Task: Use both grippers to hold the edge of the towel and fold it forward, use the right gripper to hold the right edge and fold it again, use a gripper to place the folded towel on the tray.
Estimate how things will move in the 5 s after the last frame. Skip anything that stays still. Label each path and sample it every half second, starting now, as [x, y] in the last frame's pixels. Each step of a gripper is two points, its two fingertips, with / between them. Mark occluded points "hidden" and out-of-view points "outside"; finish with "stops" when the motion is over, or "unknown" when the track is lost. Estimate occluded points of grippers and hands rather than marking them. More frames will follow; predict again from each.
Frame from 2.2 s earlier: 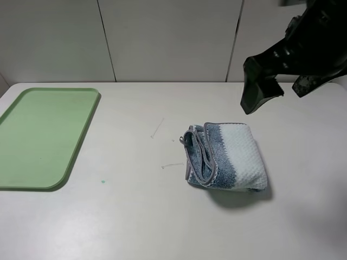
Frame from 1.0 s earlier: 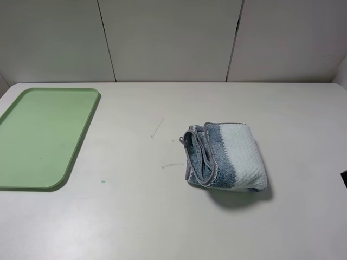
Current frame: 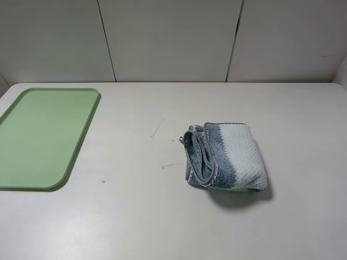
left gripper: outside outside outside outside outside outside [0, 118]/[12, 112] [39, 119]/[75, 117] [94, 122]/[139, 125] [145, 127]/[188, 133] [169, 136]/[211, 144]

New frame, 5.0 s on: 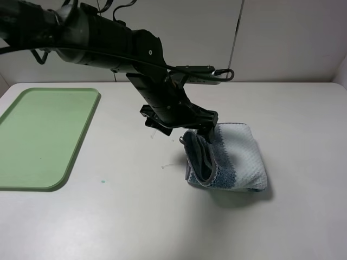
folded blue and white towel: [226, 157] [226, 157] [229, 156] [233, 155] [232, 154] [224, 152] [210, 147] [196, 143] [148, 133] [104, 121] [66, 110]
left gripper: [169, 135]/[210, 142] [177, 151]/[218, 157] [189, 153]/[222, 157] [202, 154]/[222, 156] [208, 155]/[217, 156] [204, 148]/[212, 150] [194, 136]/[202, 137] [184, 123]/[193, 125] [135, 118]/[144, 119] [90, 110]/[99, 110] [51, 102]/[60, 102]

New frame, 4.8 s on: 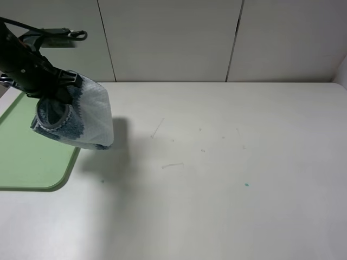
folded blue and white towel: [75, 112] [47, 106] [46, 113] [42, 120] [40, 123] stops
left gripper: [61, 103]/[70, 103] [30, 99]/[39, 99] [29, 107]/[38, 106] [11, 111]/[48, 107] [2, 103]/[38, 99] outside outside outside outside outside outside

